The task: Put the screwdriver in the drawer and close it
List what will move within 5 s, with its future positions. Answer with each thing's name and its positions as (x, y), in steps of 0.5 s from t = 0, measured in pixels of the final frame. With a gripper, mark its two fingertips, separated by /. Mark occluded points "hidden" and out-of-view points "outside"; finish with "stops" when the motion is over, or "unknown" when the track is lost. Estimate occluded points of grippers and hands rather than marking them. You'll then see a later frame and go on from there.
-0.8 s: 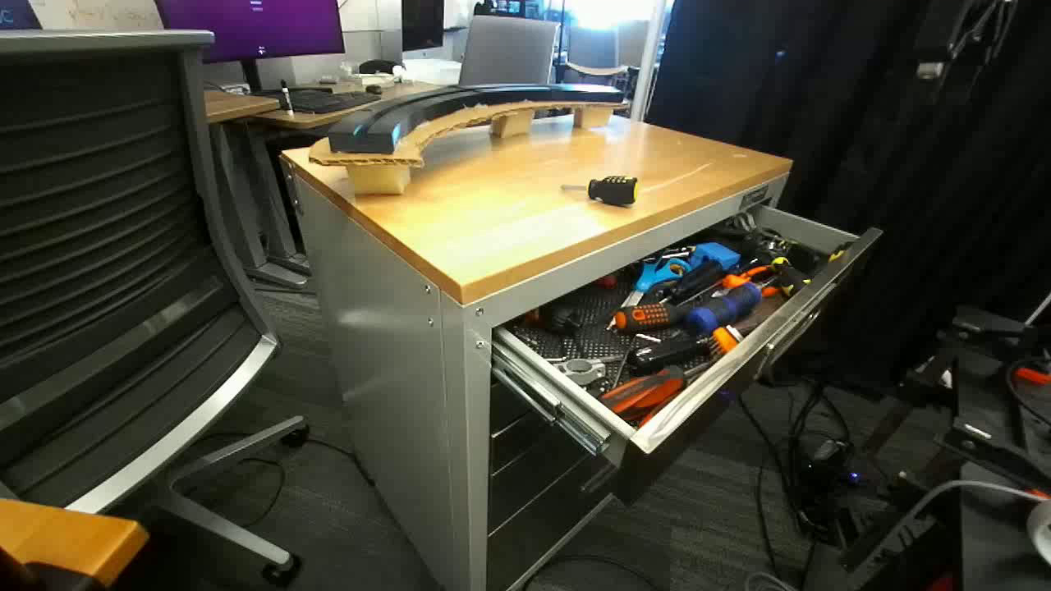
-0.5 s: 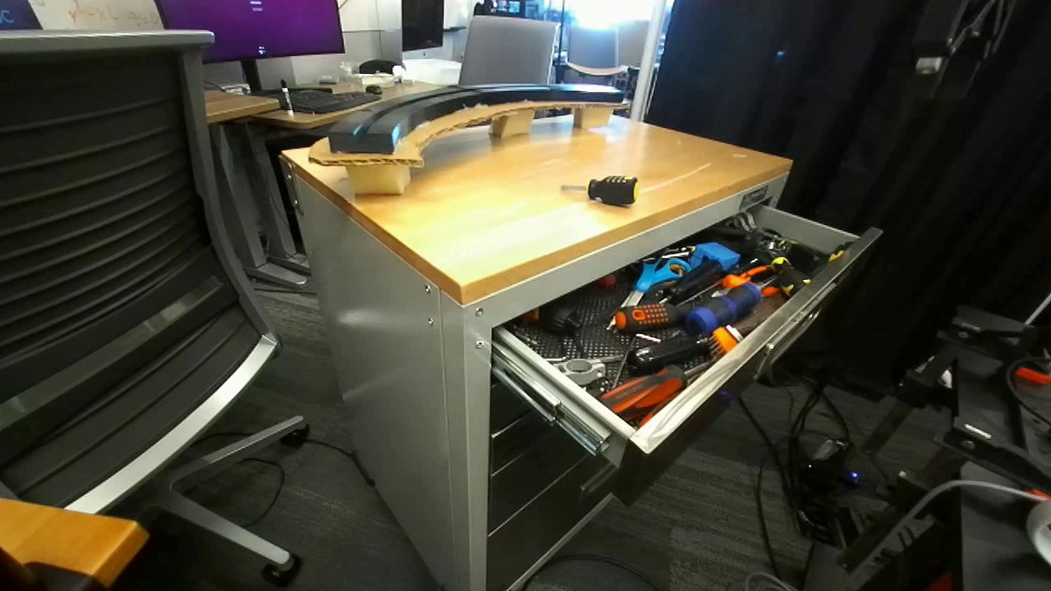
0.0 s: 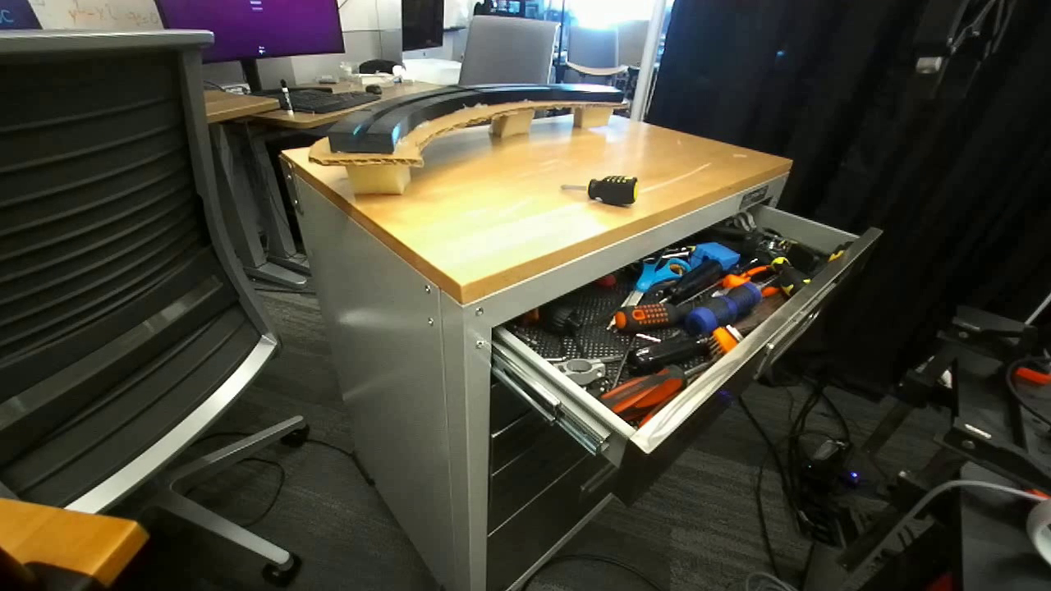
stubby black and yellow screwdriver: (608, 190) (608, 190) (608, 190) (608, 190) (610, 190) (657, 213) (700, 280) (711, 322) (706, 329) (681, 316) (639, 292)
metal tool drawer with black front: (690, 318) (690, 318) (690, 318) (690, 318) (690, 318) (690, 318) (690, 318) (690, 318) (690, 318) (670, 310) (632, 292)
gripper: (949, 99)/(920, 101) (886, 131)/(861, 131) (727, 191)/(698, 199) (640, 178)/(604, 196) (615, 191)/(590, 204) (644, 218)/(635, 225) (719, 262)/(722, 274) (740, 266)/(741, 296) (838, 289)/(819, 315) (810, 325)/(803, 331) (716, 302)/(713, 303)

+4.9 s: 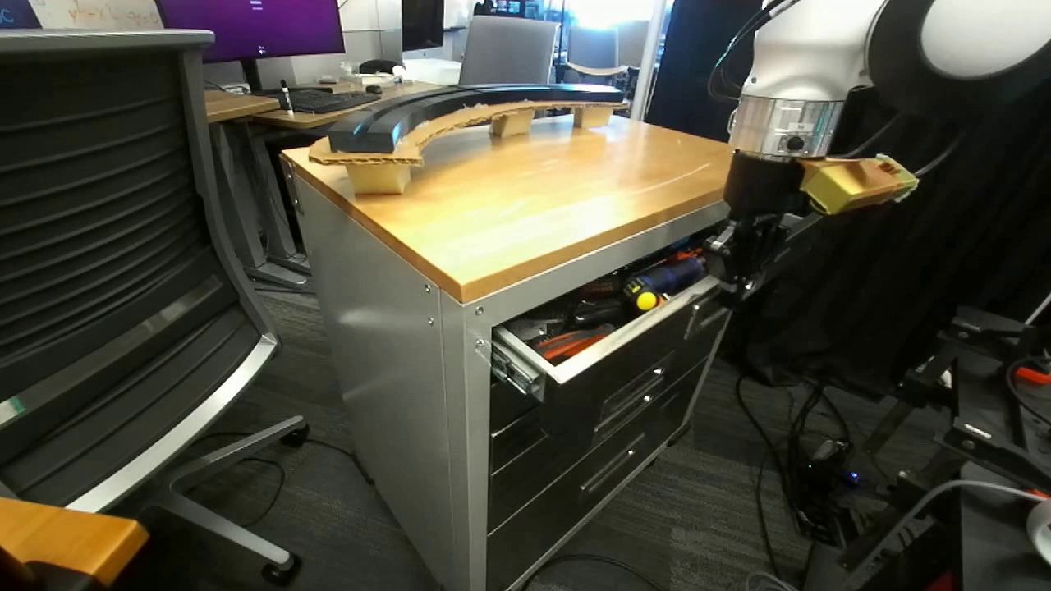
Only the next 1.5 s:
metal tool drawer with black front: (636, 294) (606, 277) stops
gripper: (728, 307)/(725, 308) (664, 273)/(661, 274) (745, 267)/(724, 283) (870, 125)/(852, 137)

